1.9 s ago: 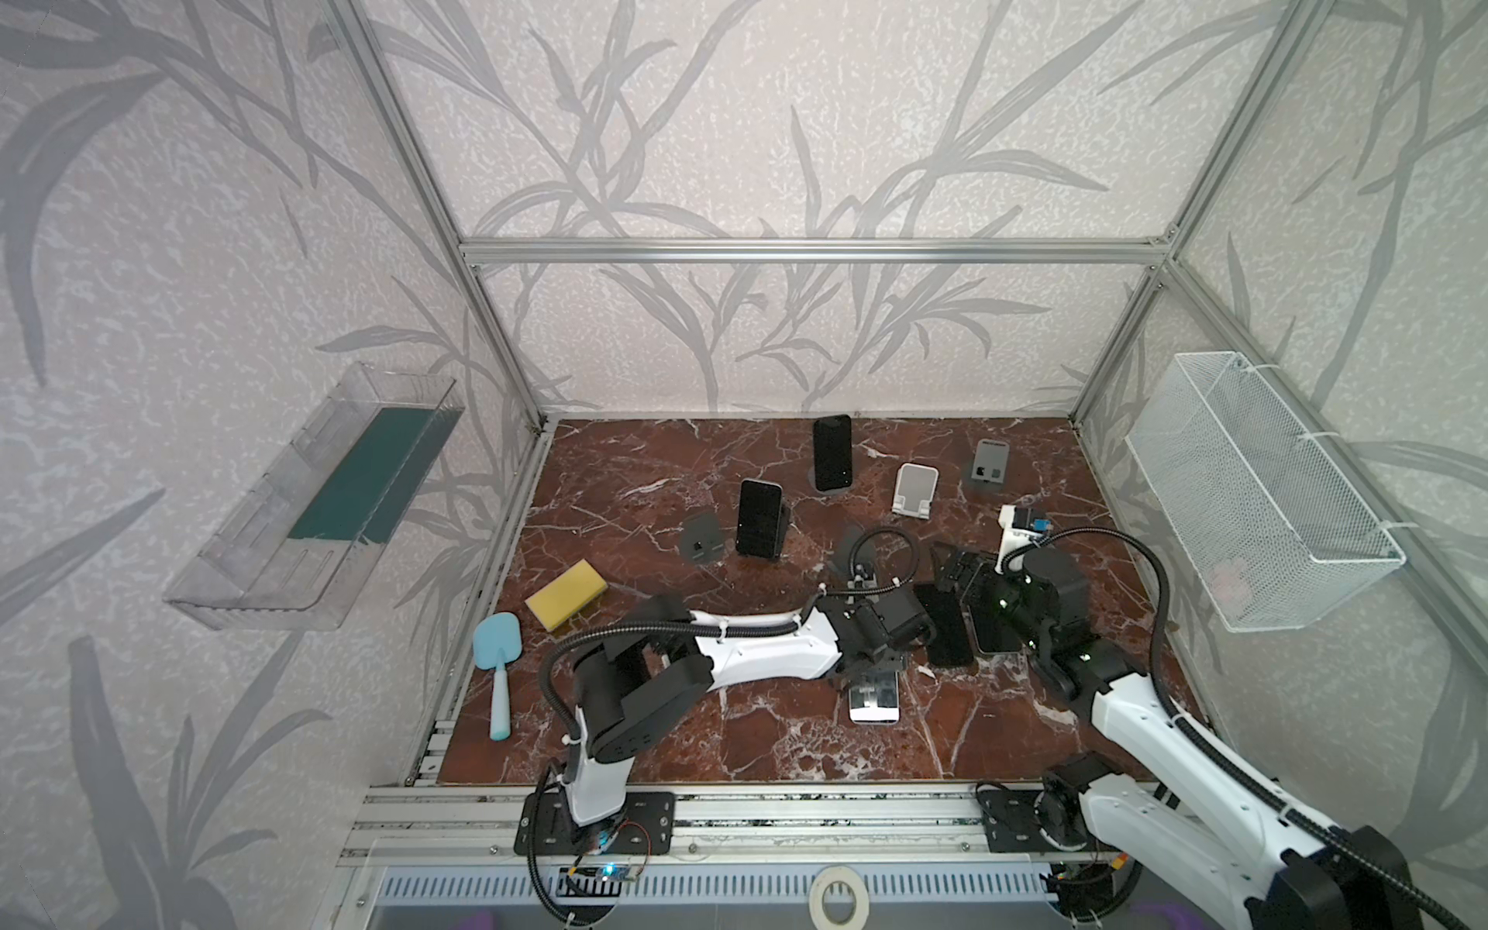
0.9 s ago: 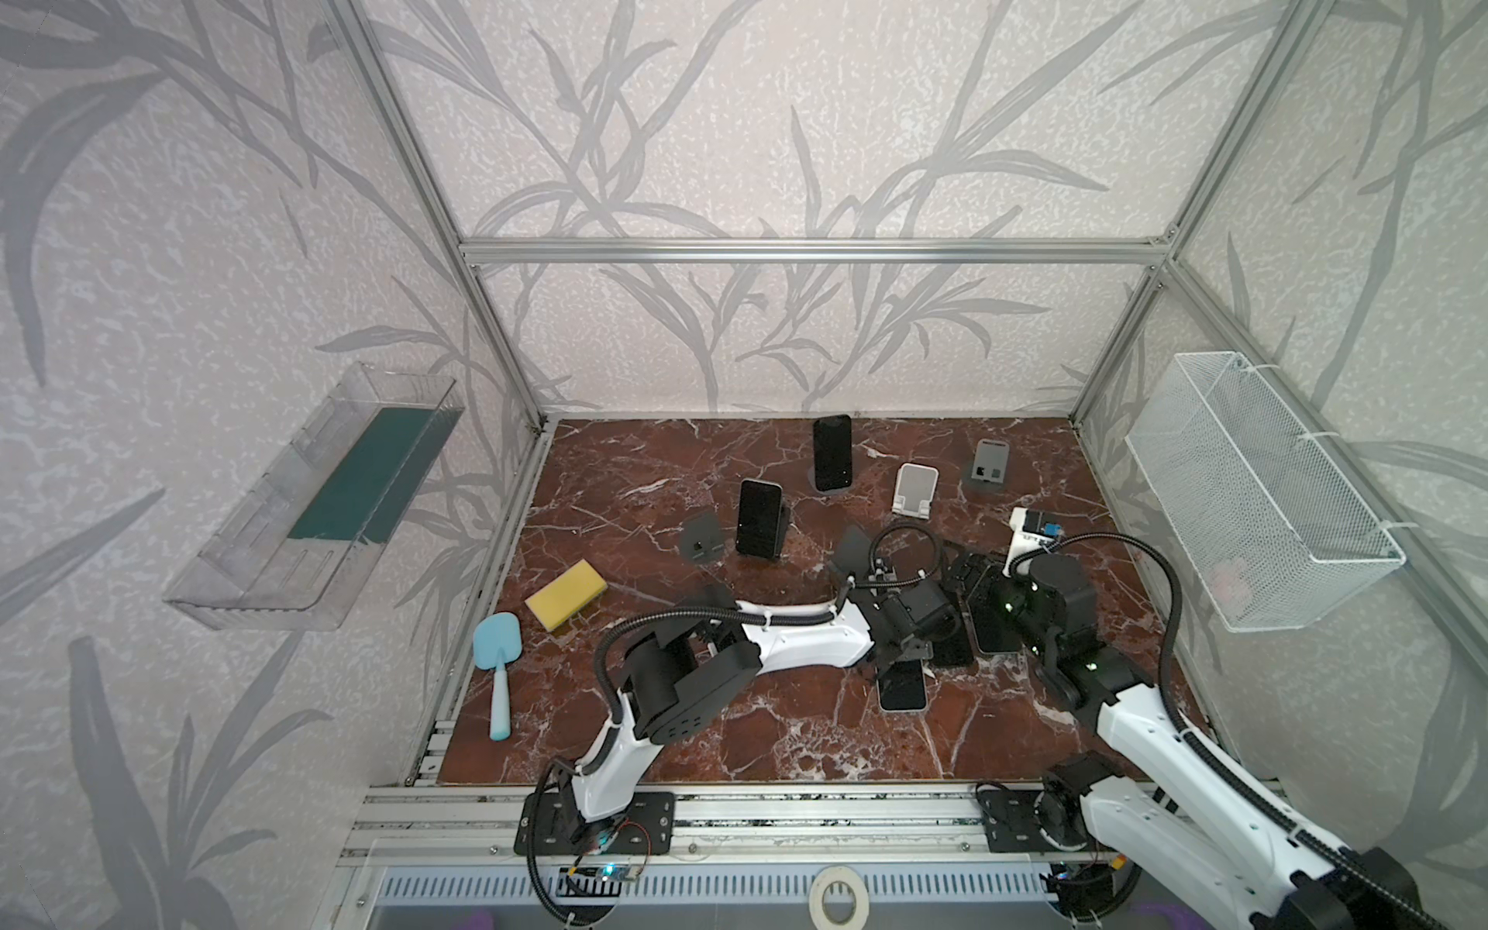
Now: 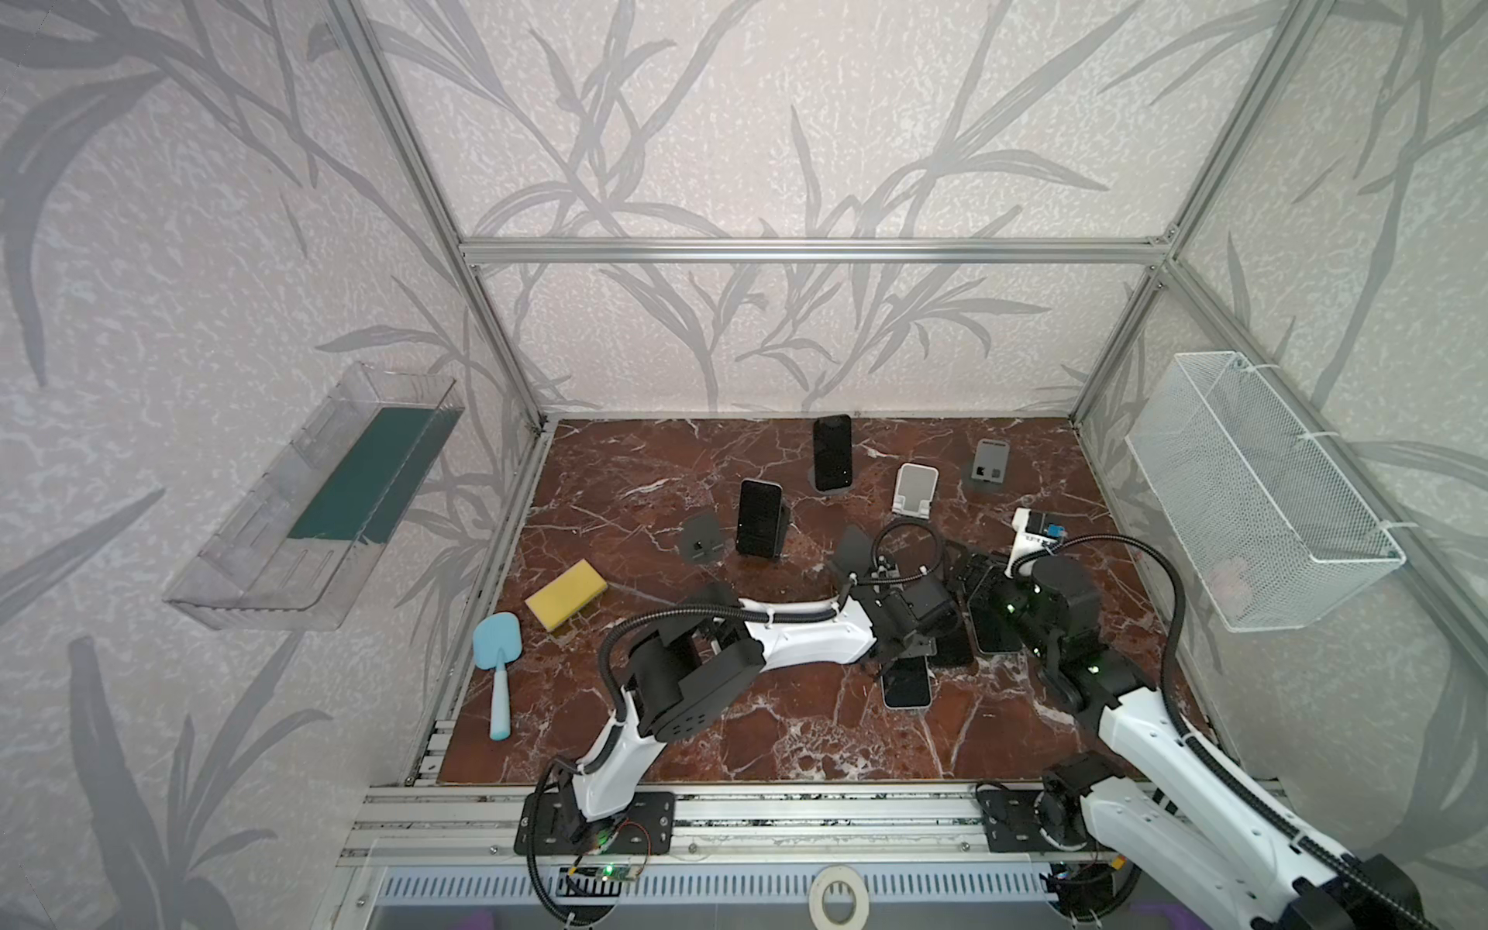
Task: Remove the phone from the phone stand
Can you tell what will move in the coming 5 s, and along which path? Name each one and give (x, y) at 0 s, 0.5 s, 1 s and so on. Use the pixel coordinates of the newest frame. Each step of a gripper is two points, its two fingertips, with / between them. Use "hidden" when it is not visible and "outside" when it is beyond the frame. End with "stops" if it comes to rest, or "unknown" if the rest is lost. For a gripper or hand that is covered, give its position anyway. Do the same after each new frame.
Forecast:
robot's left gripper: (879, 634)/(920, 630) (878, 633)/(919, 629) (878, 633)/(918, 626) (872, 636)/(914, 632) (867, 639)/(912, 636) (867, 641)/(917, 637) (865, 615)/(920, 622) (720, 490)/(771, 475) (712, 510)/(754, 492) stops
robot's right gripper: (942, 543)/(988, 554) (942, 544)/(986, 555) (940, 544)/(985, 555) (944, 541)/(988, 551) (956, 535)/(1001, 548) (961, 533)/(1007, 546) (953, 536)/(996, 549) (873, 541)/(902, 541) (852, 546)/(874, 542) (860, 543)/(890, 537) (833, 535)/(893, 543)

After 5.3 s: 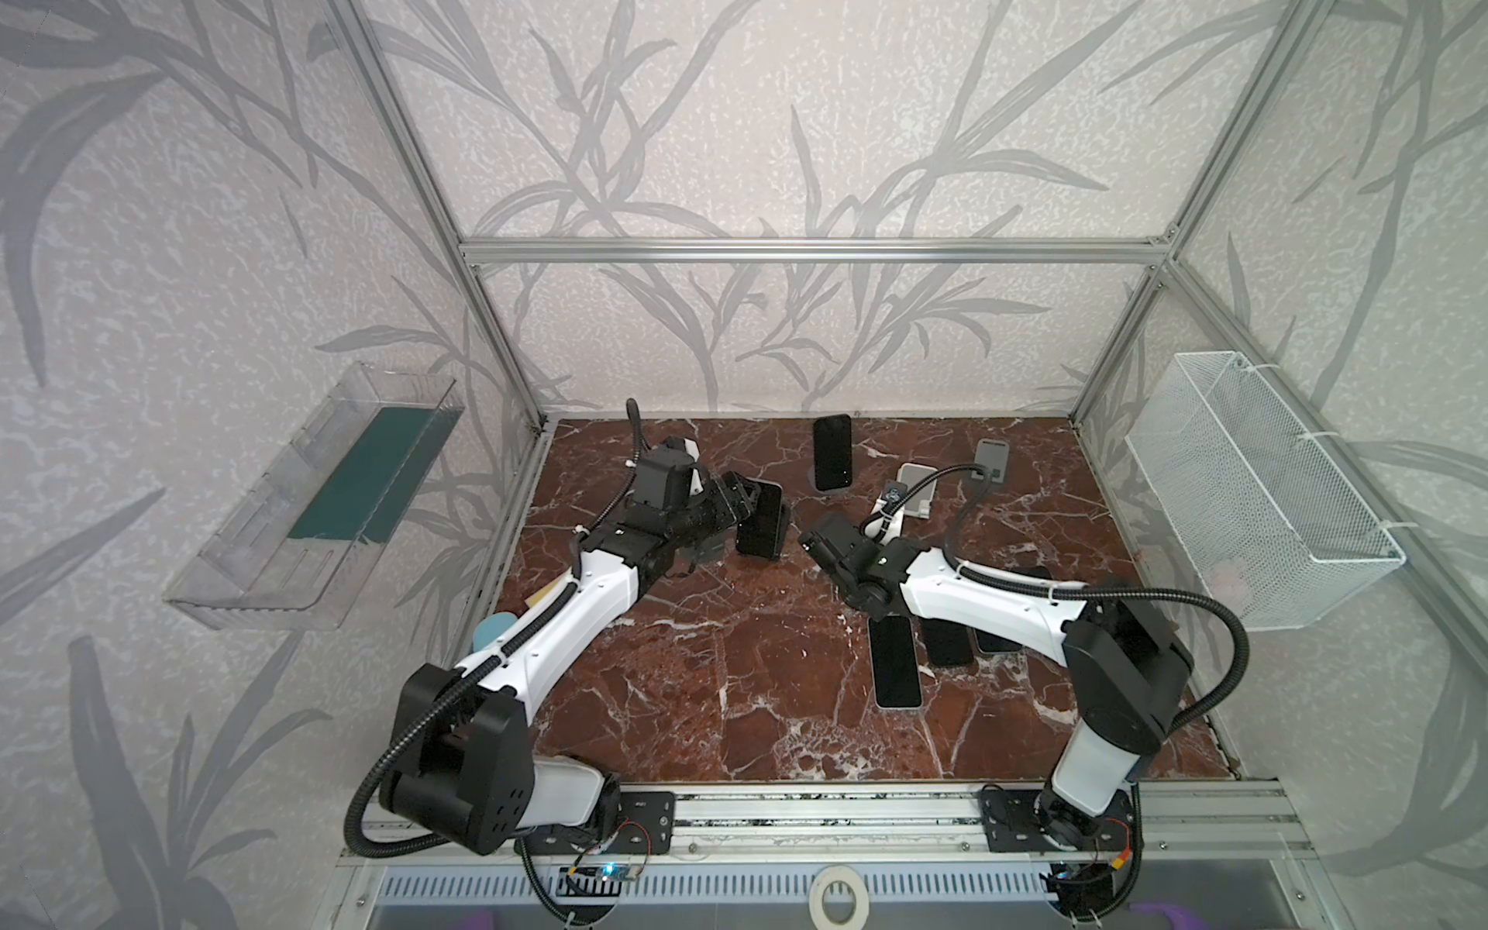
dark gray round-base phone stand: hidden hidden (853, 560) (853, 560) (853, 560) (851, 556) (798, 534) (704, 485) (662, 474) (664, 487) (663, 491)
robot's left gripper: (722, 509)/(757, 488) (781, 530)/(831, 530) (834, 543)/(877, 577) (848, 539)/(886, 577) (858, 546)/(885, 571) (855, 540)/(882, 564) (818, 504)/(851, 529) (662, 447)/(705, 451) (631, 465)/(668, 458) (647, 481)/(680, 472) (635, 496)/(685, 481)
robot's right gripper: (854, 525)/(911, 545) (940, 482)/(994, 507) (939, 543)/(982, 566) (934, 551)/(974, 569) (929, 552)/(968, 569) stops

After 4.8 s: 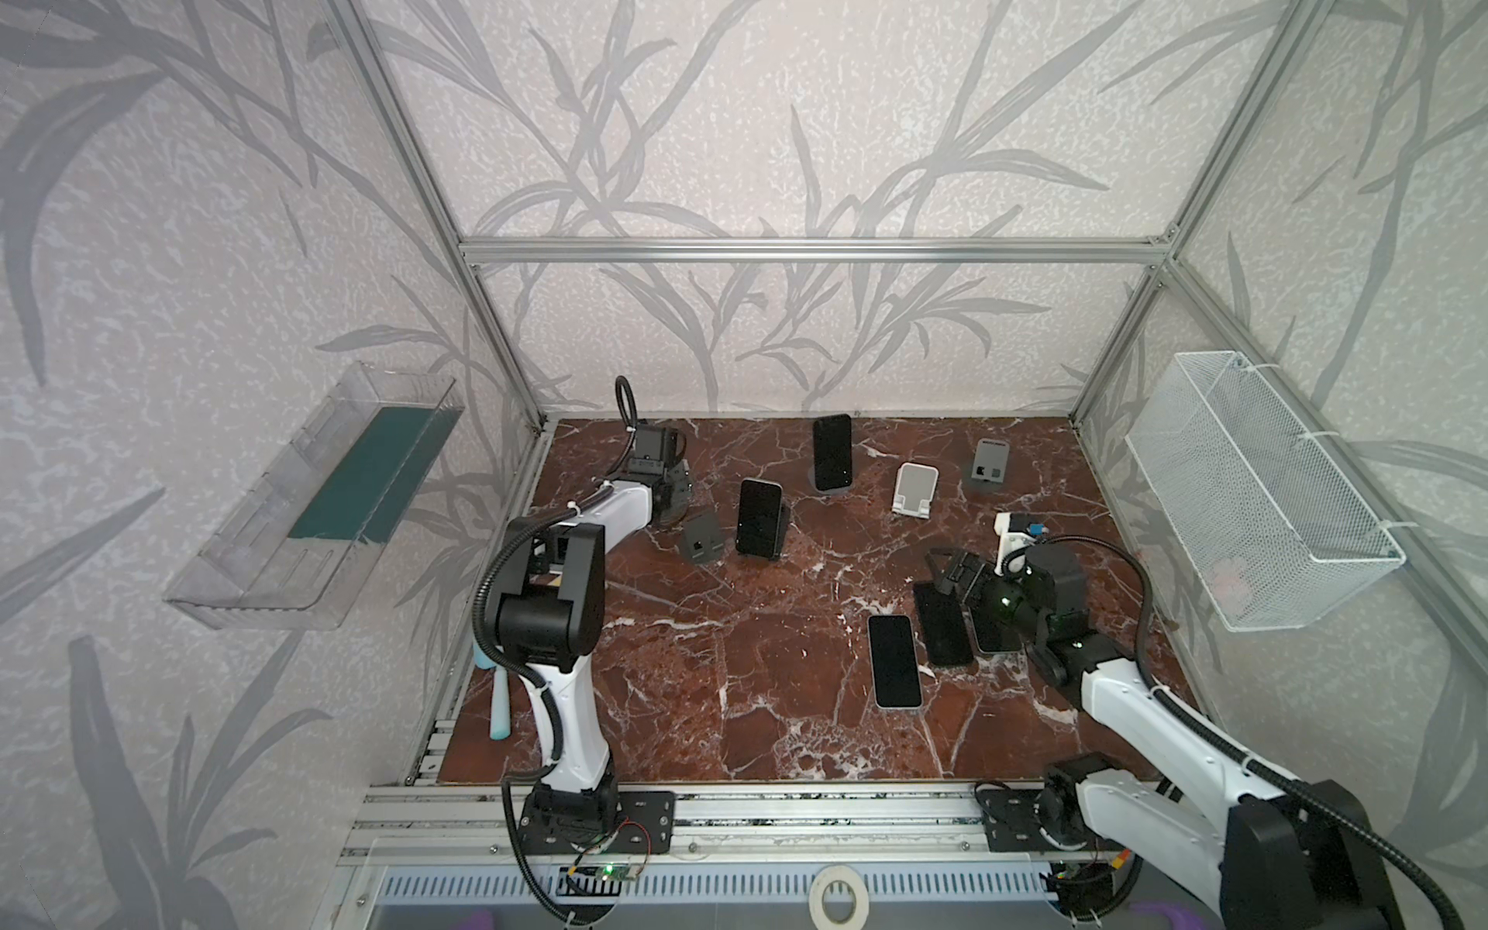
robot's left gripper: (643, 489)/(680, 478) (630, 469)/(683, 452) (659, 459)/(705, 443) (731, 474)/(785, 480) (733, 485)/(788, 497) (735, 483)/(785, 493) (742, 489)/(785, 495) stops

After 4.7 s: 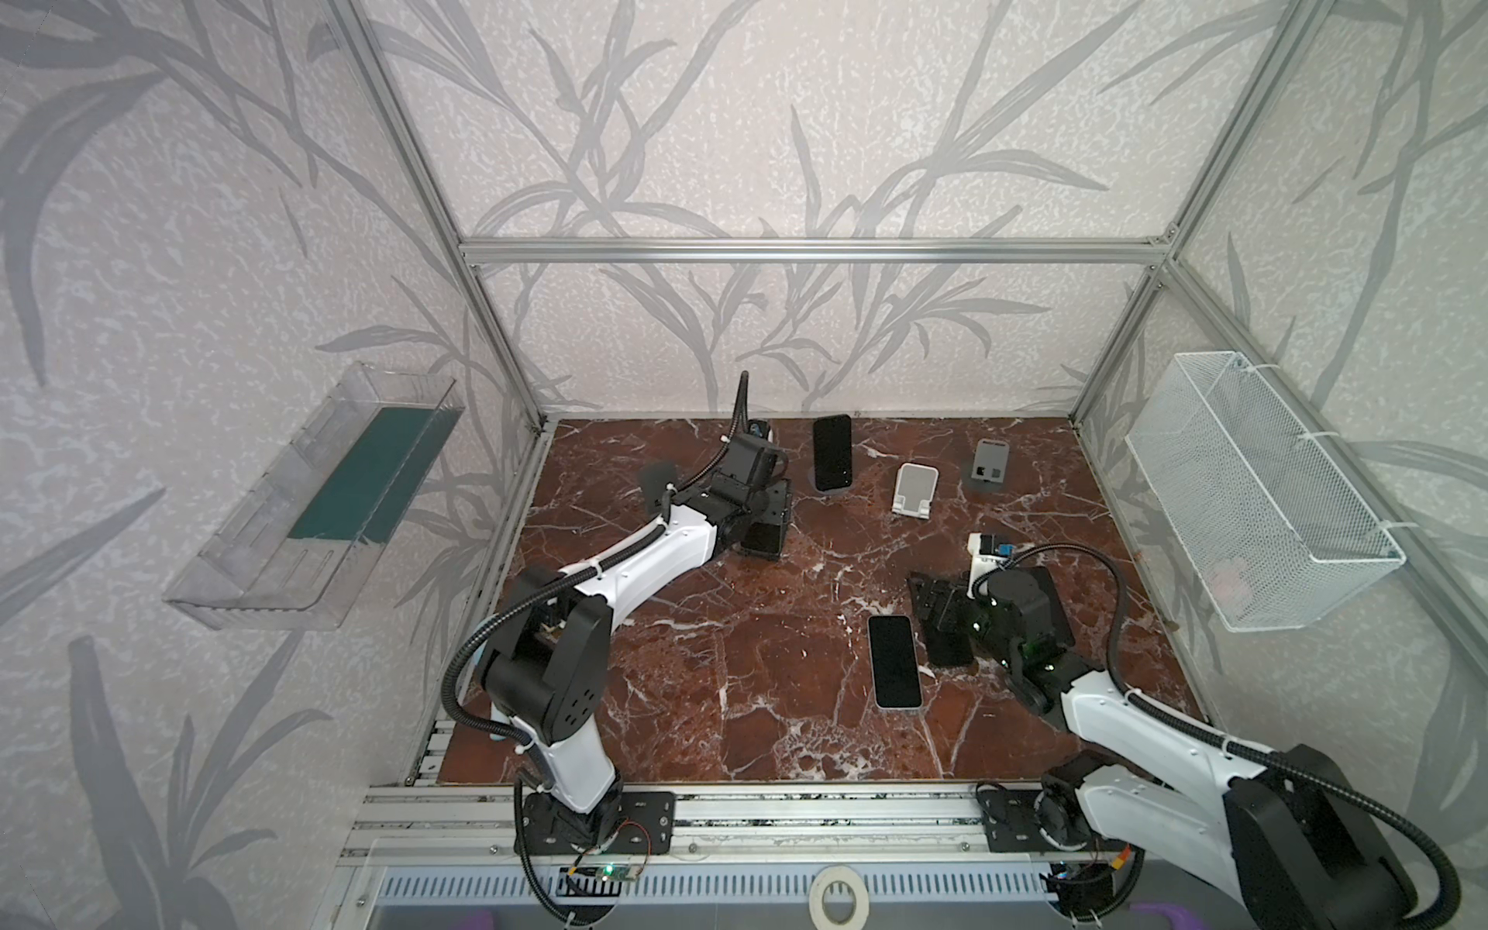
black phone: (765, 521) (768, 545) (771, 569) (782, 598) (799, 630) (813, 651) (823, 656) (830, 660) stops
robot's left gripper: (747, 486)/(787, 492) (751, 487)/(791, 493) (751, 517)/(793, 527) (781, 586)/(823, 599) (793, 601)/(835, 614) (802, 607)/(842, 618) (814, 615)/(854, 622) (816, 625)/(856, 625) (814, 628)/(854, 628) (813, 629)/(859, 630) (817, 600)/(866, 602)

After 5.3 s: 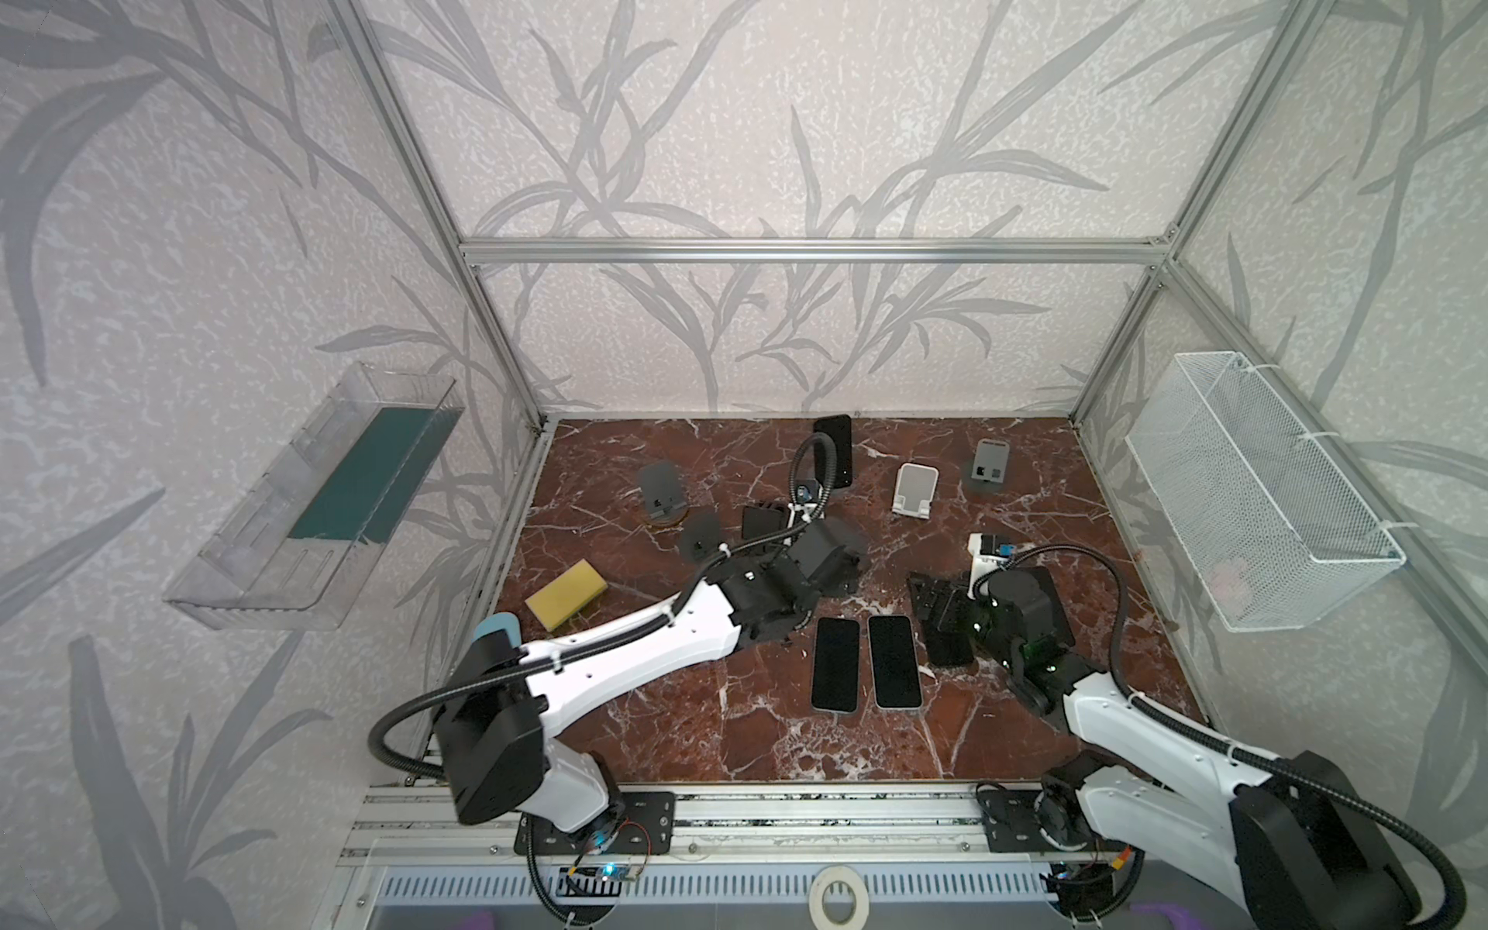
robot's left gripper: (795, 547)/(848, 550) (718, 479)/(790, 488) (641, 464)/(709, 452) (654, 475)/(718, 466) (654, 476)/(718, 467) (655, 476)/(720, 467) (657, 476)/(720, 467) (658, 477)/(720, 466) (653, 477)/(711, 462) stops
robot's right gripper: (908, 576)/(953, 583) (907, 577)/(953, 585) (891, 554)/(941, 554) (834, 468)/(886, 466) (804, 426)/(855, 423) stops

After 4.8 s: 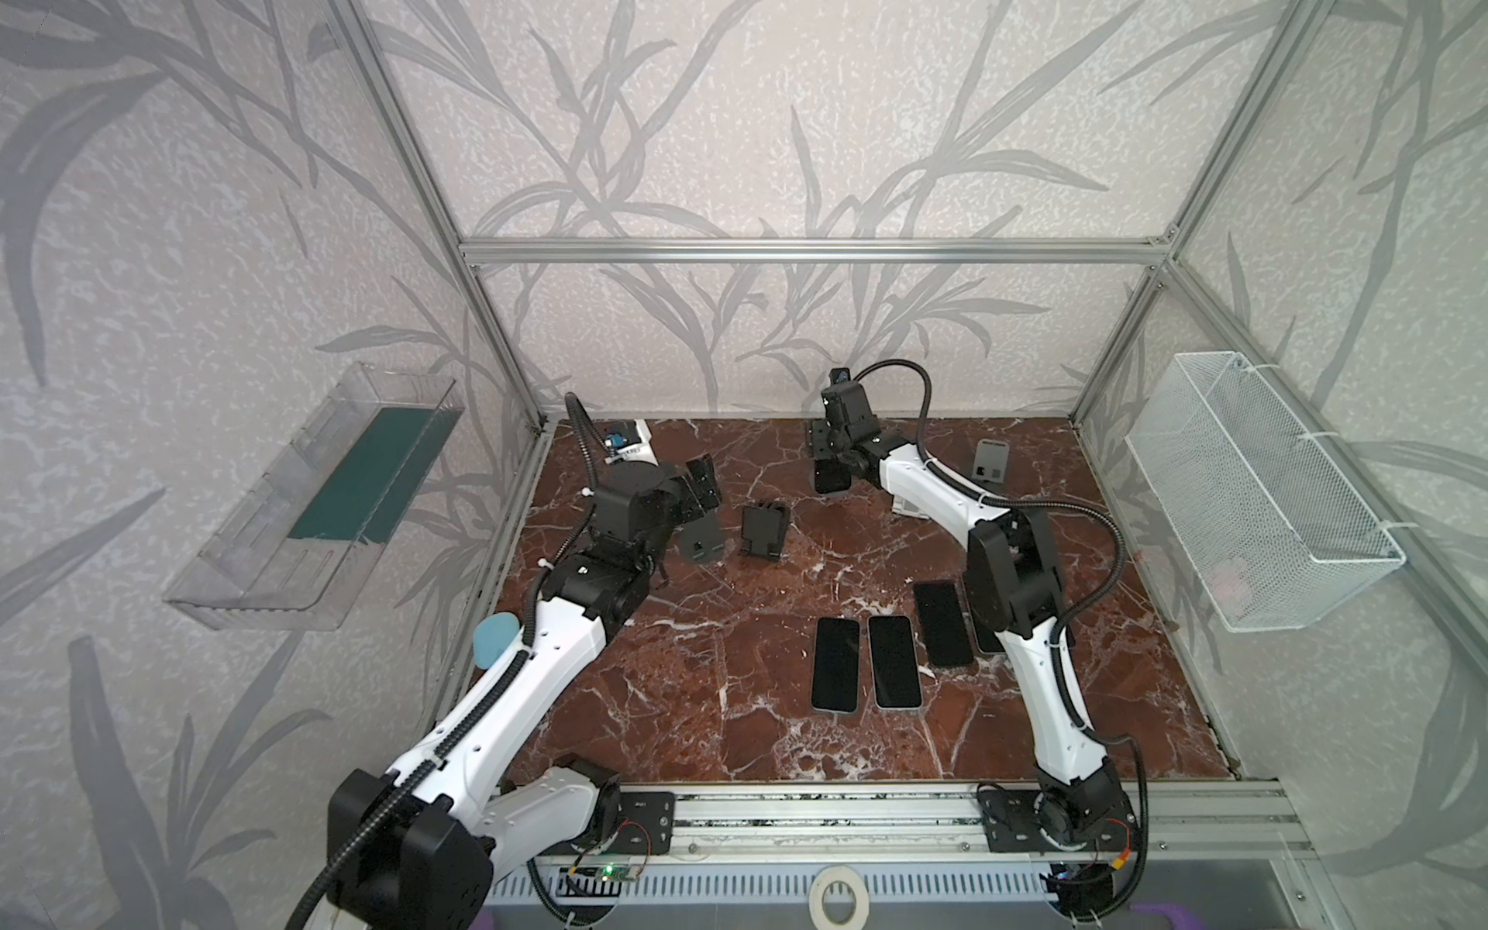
black phone: (830, 453) (834, 453) (833, 459) (834, 486) (818, 549) (787, 601) (767, 635) (764, 647) (770, 656) (778, 667) (778, 665)
robot's right gripper: (811, 428)/(848, 425) (814, 424)/(851, 420) (812, 428)/(851, 422) (814, 455)/(855, 448) (799, 515)/(842, 506) (756, 578)/(801, 567) (745, 603)/(791, 595) (743, 615)/(787, 608) (743, 610)/(787, 606) (758, 626)/(800, 623) (761, 627)/(803, 627)

